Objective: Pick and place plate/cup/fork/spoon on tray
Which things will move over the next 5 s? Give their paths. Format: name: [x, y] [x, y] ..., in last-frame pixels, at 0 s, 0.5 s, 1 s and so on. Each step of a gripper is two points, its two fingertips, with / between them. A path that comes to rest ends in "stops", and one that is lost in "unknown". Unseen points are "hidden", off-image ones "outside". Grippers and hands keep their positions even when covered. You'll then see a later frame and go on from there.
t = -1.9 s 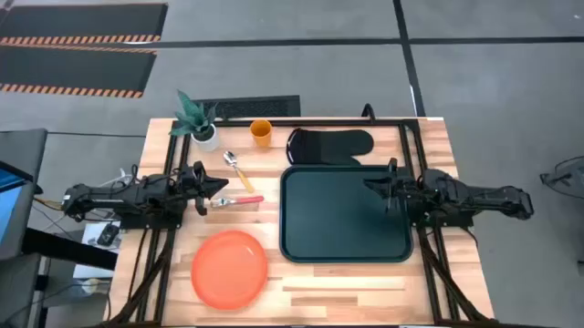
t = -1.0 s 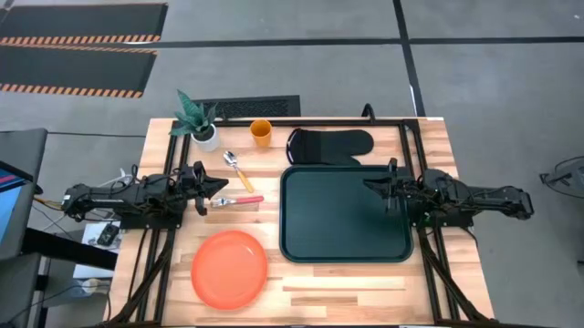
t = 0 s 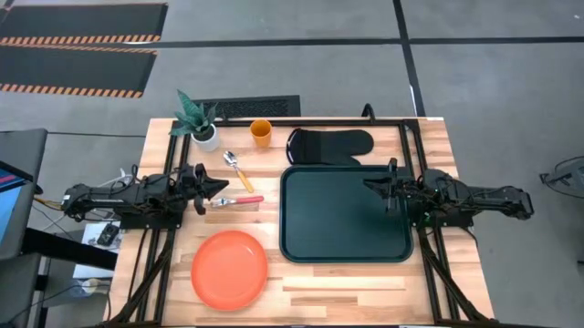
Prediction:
robot's left gripper: [230, 184]/[230, 184] [227, 174]/[227, 174] [211, 151]/[210, 151] [209, 131]/[210, 133] [216, 130]/[221, 134] [216, 136]/[221, 139] stops
robot's right gripper: [363, 183]/[364, 180] [366, 175]/[366, 171] [374, 163]/[374, 161] [405, 129]/[405, 126] [339, 125]/[347, 117] [287, 113]/[298, 106] [264, 122]/[275, 117] [264, 125]/[274, 122] [266, 130]/[275, 129] [270, 125]/[279, 123] [271, 119]/[280, 115]

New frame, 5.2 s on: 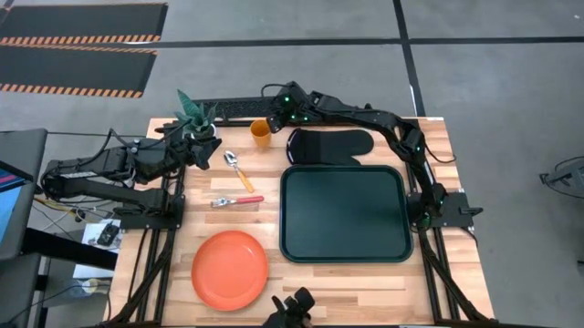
orange cup: [261, 133] [261, 133] [261, 133] [261, 134] [261, 134] [261, 134] [261, 135] [268, 136] [271, 133] [309, 148] [347, 162]
robot's right gripper: [272, 119]/[281, 114] [270, 130]/[279, 125] [266, 126]/[276, 122] [266, 132]/[273, 127] [270, 136]/[278, 130] [265, 119]/[274, 110] [265, 130]/[273, 120] [269, 134]/[272, 130] [277, 128]/[277, 128] [336, 127]/[336, 127] [383, 167]/[383, 167]

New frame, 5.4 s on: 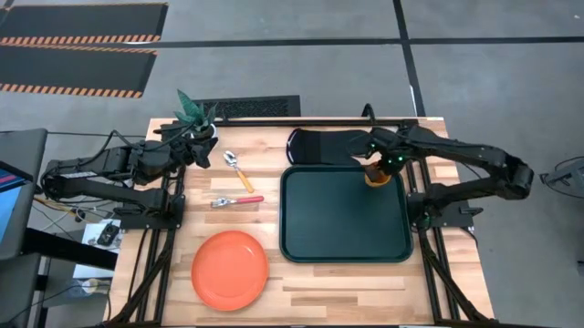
robot's left gripper: [211, 137]/[217, 138] [216, 139]/[222, 141] [218, 140]/[225, 142] [218, 139]/[224, 141] [221, 148]/[231, 153] [221, 171]/[231, 181] [213, 187]/[222, 199] [222, 193]/[226, 206] [224, 196]/[231, 207] [227, 201]/[231, 209] [232, 206]/[232, 206]
robot's right gripper: [384, 171]/[384, 171] [383, 169]/[384, 168] [384, 171]/[386, 170] [381, 172]/[387, 169] [374, 157]/[385, 152] [367, 141]/[377, 136] [346, 156]/[354, 148] stops

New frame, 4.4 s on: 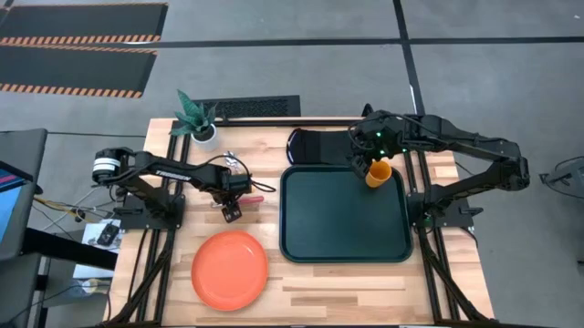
fork with pink handle: [237, 200] [237, 200] [258, 184] [279, 169] [296, 163] [310, 162] [324, 161] [329, 160] [329, 159] [329, 146] [331, 154]
robot's left gripper: [226, 199]/[231, 209] [232, 205]/[232, 205] [247, 200]/[247, 200] [272, 161]/[272, 161] [293, 157]/[293, 157] [321, 156]/[321, 156] [329, 151]/[329, 151] [329, 149]/[329, 149] [329, 150]/[329, 150] [327, 143]/[327, 150] [303, 132]/[306, 144]
robot's right gripper: [346, 159]/[352, 151] [346, 159]/[352, 151] [344, 157]/[350, 150] [335, 146]/[338, 141] [329, 124]/[329, 123] [327, 128]/[325, 125] [327, 125]/[326, 122] [323, 126]/[322, 124] [322, 125]/[322, 124] [325, 111]/[325, 111] [329, 114]/[329, 114]

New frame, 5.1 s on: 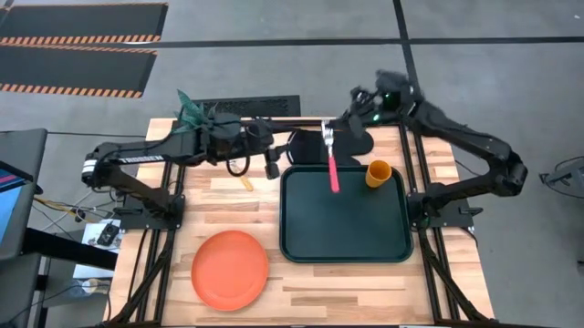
fork with pink handle: [331, 157] [318, 193] [325, 212] [321, 219] [314, 221] [309, 221] [307, 221] stops
robot's left gripper: [297, 130]/[299, 142] [285, 126]/[288, 136] [285, 126]/[288, 136] [285, 126]/[288, 136] [285, 126]/[288, 136] [284, 126]/[288, 136] [284, 127]/[287, 137] [284, 127]/[287, 137] [284, 127]/[287, 137] [284, 127]/[287, 137] [273, 128]/[278, 136]
robot's right gripper: [325, 126]/[325, 126] [316, 165]/[316, 165] [324, 186]/[324, 186] [318, 190]/[318, 190] [313, 198]/[313, 198] [306, 199]/[306, 199] [307, 199]/[309, 198] [308, 201]/[310, 198] [307, 201]/[311, 197] [303, 199]/[306, 195] [305, 178]/[308, 173]

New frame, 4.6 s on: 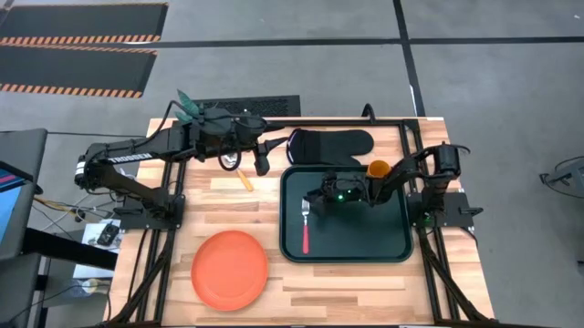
spoon with yellow handle: [238, 170] [238, 170] [238, 170] [238, 170] [238, 170] [241, 170] [249, 170] [250, 171] [252, 172] [254, 172] [258, 171]
robot's left gripper: [284, 127]/[287, 137] [266, 129]/[272, 136] [236, 155]/[245, 154] [231, 169]/[239, 166] [238, 175]/[246, 171] [240, 173]/[241, 173] [252, 172]/[252, 172] [246, 167]/[247, 167] [248, 171]/[258, 170] [251, 171]/[257, 171] [256, 173]/[257, 172]
robot's right gripper: [303, 197]/[306, 193] [305, 173]/[308, 169] [306, 160]/[307, 155] [306, 160]/[307, 155] [306, 163]/[307, 158] [306, 165]/[307, 160] [306, 164]/[308, 159] [308, 156]/[311, 151] [307, 161]/[310, 156] stops

